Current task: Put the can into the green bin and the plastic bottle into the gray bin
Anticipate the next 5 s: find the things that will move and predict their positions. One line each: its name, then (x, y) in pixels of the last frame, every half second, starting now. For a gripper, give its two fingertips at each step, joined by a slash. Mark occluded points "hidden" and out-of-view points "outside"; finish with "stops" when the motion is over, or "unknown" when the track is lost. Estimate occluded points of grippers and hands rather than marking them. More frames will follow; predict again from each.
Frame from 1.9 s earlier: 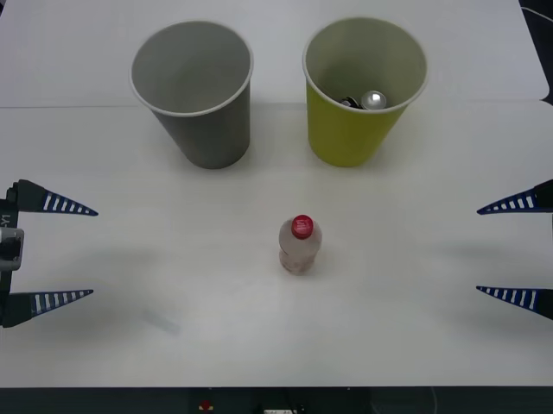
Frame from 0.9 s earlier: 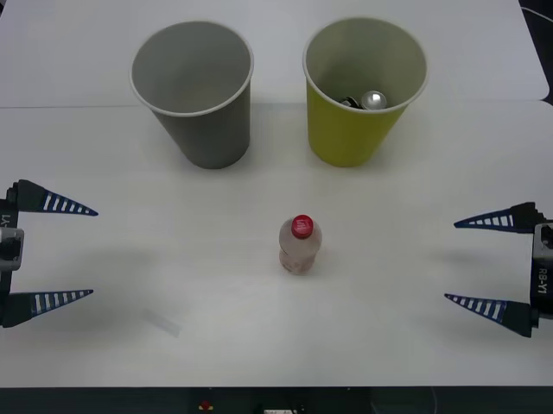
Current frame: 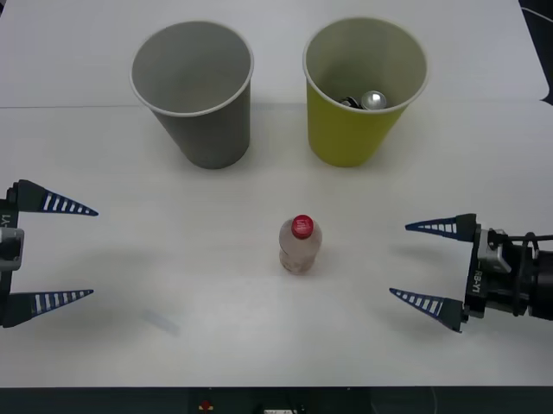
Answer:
plastic bottle with red cap: (300, 246) (300, 246) (300, 246) (300, 246) (300, 246) (299, 245) (295, 241) (304, 239) (327, 234) (353, 233) (379, 232)
robot's right gripper: (395, 288)/(408, 230) (364, 284)/(380, 229) (331, 279)/(348, 226) (309, 276)/(327, 222) (283, 270)/(304, 218) (271, 262)/(292, 213) (275, 240)/(280, 227) (283, 239)/(288, 227) (308, 234)/(313, 222) (334, 231)/(338, 218) (359, 232)/(364, 218)

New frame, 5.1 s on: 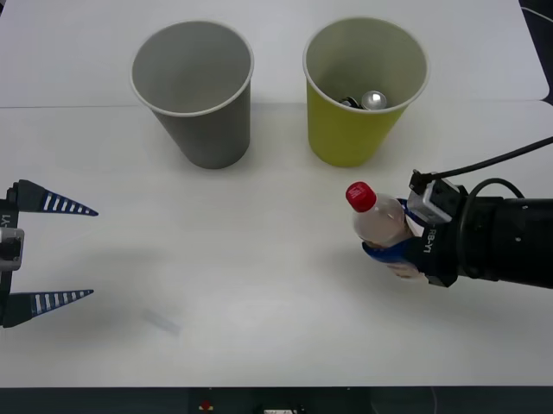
plastic bottle with red cap: (386, 231) (392, 205) (377, 190) (349, 153) (310, 92) (263, 41) (221, 16) (194, 3) (176, 3) (166, 6) (171, 25)
robot's right gripper: (366, 232)/(371, 218) (373, 205)/(381, 190) (358, 196)/(366, 182) (329, 160)/(337, 145) (289, 98)/(297, 84) (235, 33)/(244, 20) (191, 7)/outside outside outside outside (137, 1)/outside

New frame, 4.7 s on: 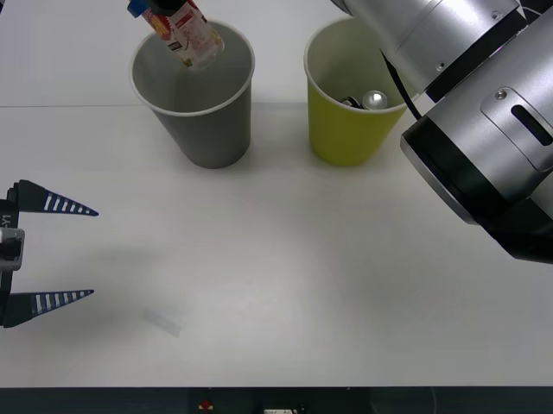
plastic bottle with red cap: (164, 9) (177, 40) (189, 71) (199, 96) stops
robot's right gripper: outside (133, 15)/outside (128, 26)/outside (140, 25)/outside (182, 46)/outside (240, 86)/(272, 18) (287, 142)/(317, 75) (318, 184)/(343, 116) (356, 227)/(374, 161) (380, 256)/(395, 190) (420, 270)/(427, 202)

